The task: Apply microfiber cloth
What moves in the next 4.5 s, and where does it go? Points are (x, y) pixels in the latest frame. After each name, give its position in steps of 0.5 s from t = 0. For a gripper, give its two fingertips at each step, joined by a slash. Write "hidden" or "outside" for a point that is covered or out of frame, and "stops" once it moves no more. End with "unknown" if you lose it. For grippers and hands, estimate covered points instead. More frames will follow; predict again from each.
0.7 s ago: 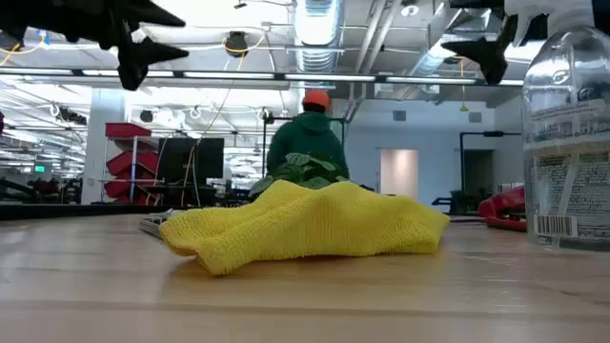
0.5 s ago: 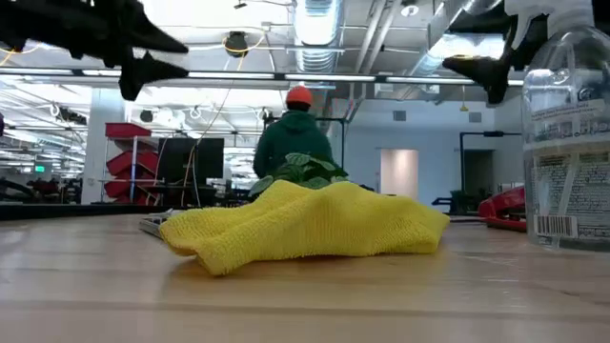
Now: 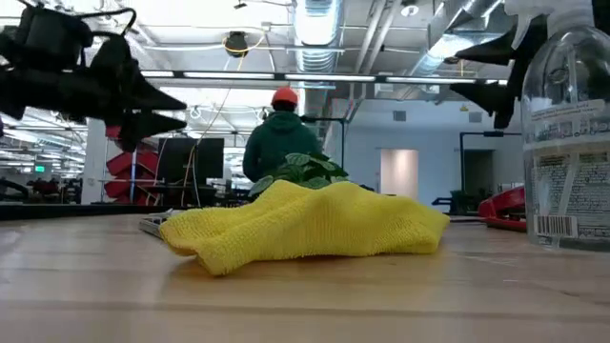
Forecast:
left gripper: (187, 106)/(187, 124) (184, 142)/(183, 161) (175, 116)/(177, 137) (165, 74)/(172, 97) stops
right gripper: (456, 53)/(449, 87) (454, 111)/(454, 138) (466, 105)/(461, 135) (478, 77)/(466, 112) stops

